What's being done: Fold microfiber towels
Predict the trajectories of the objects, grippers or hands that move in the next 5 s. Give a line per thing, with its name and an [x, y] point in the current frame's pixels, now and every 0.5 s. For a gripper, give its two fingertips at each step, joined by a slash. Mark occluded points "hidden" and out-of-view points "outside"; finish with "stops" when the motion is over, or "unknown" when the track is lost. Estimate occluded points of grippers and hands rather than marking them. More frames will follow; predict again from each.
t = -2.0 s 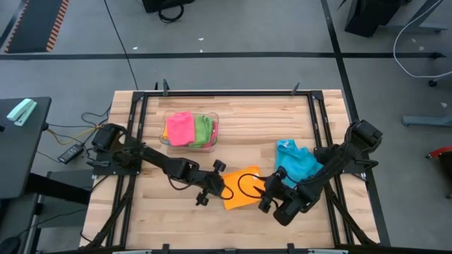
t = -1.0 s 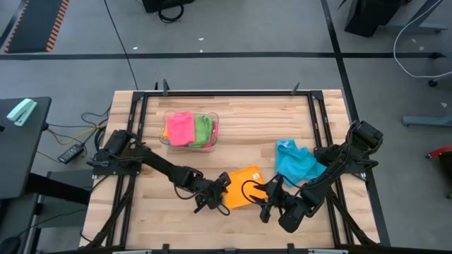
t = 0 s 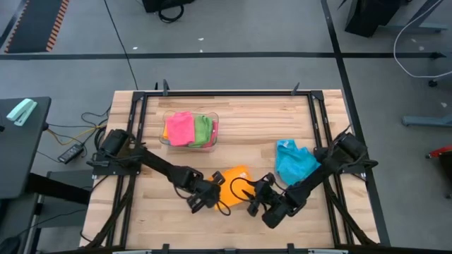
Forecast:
orange microfiber towel: [233, 188] [230, 192] [226, 197] [225, 198] [227, 198] [230, 198] stops
robot's left gripper: [214, 196]/[214, 196] [204, 207]/[203, 208] [208, 208]/[208, 209] [209, 208]/[208, 209] [213, 203]/[212, 204] [221, 202]/[220, 203] [228, 197]/[227, 198] [233, 191]/[232, 193] [233, 187]/[228, 195] [228, 191]/[224, 199] [229, 190]/[227, 196]
robot's right gripper: [243, 190]/[247, 182] [235, 181]/[240, 174] [236, 182]/[241, 174] [237, 184]/[242, 176] [238, 186]/[243, 179] [238, 186]/[243, 179] [238, 187]/[242, 179] [238, 187]/[242, 180] [237, 187]/[242, 180] [237, 187]/[242, 180] [243, 191]/[247, 182]

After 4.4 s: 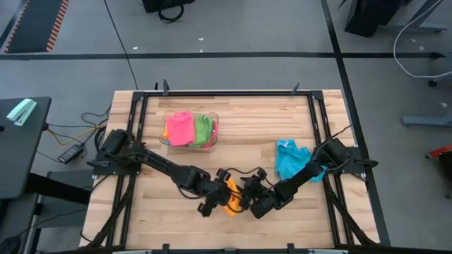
robot's right gripper: [238, 187]/[242, 180] [240, 191]/[244, 182] [246, 209]/[249, 199] [228, 221]/[230, 210] [231, 212]/[233, 202] [239, 212]/[242, 203] [239, 217]/[241, 207] [247, 218]/[249, 207] [250, 214]/[253, 203] [245, 214]/[248, 204] [236, 220]/[234, 208]

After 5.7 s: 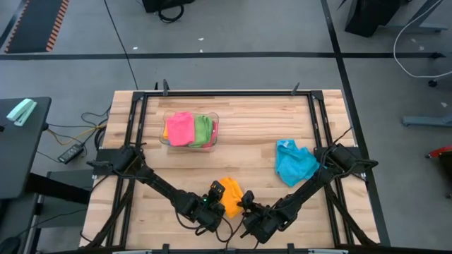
orange microfiber towel: [230, 198] [229, 196] [228, 194] [228, 195] [227, 197] [225, 196] [219, 192] [210, 154] [194, 138] [185, 130] [181, 129]
robot's left gripper: [222, 194]/[219, 200] [222, 195]/[218, 201] [224, 198]/[222, 205] [224, 195]/[221, 209] [227, 193]/[226, 205] [227, 200]/[227, 205] [216, 188]/[216, 190] [205, 156]/[205, 158] [193, 138]/[193, 140] [183, 131]/[184, 132] [178, 127]/[180, 129]
robot's right gripper: [243, 212]/[237, 203] [240, 207]/[238, 203] [237, 203]/[237, 202] [236, 205]/[236, 204] [234, 209]/[234, 208] [233, 209]/[233, 206] [241, 202]/[241, 191] [239, 195]/[240, 184] stops

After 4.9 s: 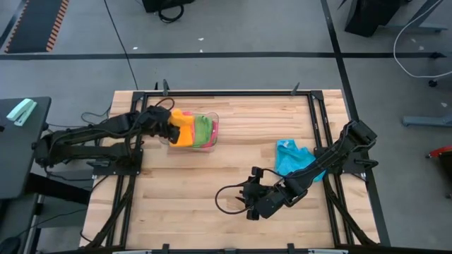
robot's left gripper: [179, 127]/[180, 128] [176, 124]/[183, 133] [164, 121]/[174, 132] [168, 120]/[176, 133] [166, 117]/[174, 130] [172, 114]/[178, 128] [179, 113]/[187, 124] [185, 114]/[191, 124] [176, 114]/[182, 121] [183, 109]/[189, 117] [195, 134]/[196, 142]
robot's right gripper: [236, 197]/[238, 185] [236, 197]/[237, 185] [236, 197]/[237, 185] [235, 195]/[237, 183] [235, 195]/[237, 184] [235, 195]/[237, 184] [236, 197]/[237, 185] [235, 197]/[237, 185] [235, 197]/[237, 186] [237, 192]/[240, 181] [264, 168]/[269, 159]

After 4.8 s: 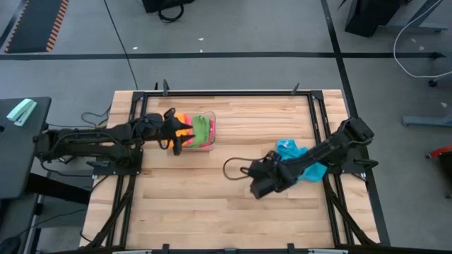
blue microfiber towel: [297, 163] [297, 163] [297, 163] [289, 165] [253, 173] [247, 183] [255, 192] [260, 197] stops
robot's left gripper: [193, 127]/[195, 135] [195, 139]/[196, 147] [194, 141]/[195, 149] [195, 148]/[195, 156] [195, 159]/[193, 167] [194, 165]/[191, 173] stops
robot's right gripper: [254, 175]/[258, 166] [276, 157]/[280, 149] [281, 153]/[283, 151] [272, 154]/[272, 154] [232, 182]/[232, 182] [256, 216]/[256, 215] [289, 207]/[290, 205] [296, 204]/[300, 196] [247, 203]/[247, 193] [241, 203]/[241, 194] [243, 203]/[242, 199]

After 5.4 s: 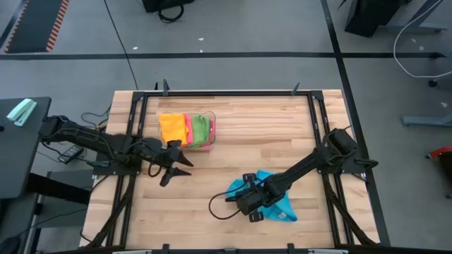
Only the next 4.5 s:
blue microfiber towel: [262, 198] [261, 198] [258, 198] [256, 198] [249, 198] [239, 197] [235, 201] [237, 199] [238, 188] [239, 179]
robot's left gripper: [193, 167]/[191, 175] [203, 178]/[200, 187] [213, 176]/[210, 189] [220, 181]/[218, 192] [215, 187]/[215, 187] [203, 187]/[203, 188] [192, 185]/[192, 186] [198, 189]/[195, 195] [206, 190]/[203, 200] [209, 192]/[206, 199]
robot's right gripper: [244, 199]/[244, 199] [239, 193]/[239, 193] [234, 188]/[234, 188] [232, 187]/[232, 187] [233, 186]/[233, 186] [239, 181]/[239, 181] [246, 195]/[246, 195] [243, 195]/[243, 195] [238, 161]/[238, 161] [240, 133]/[241, 131]

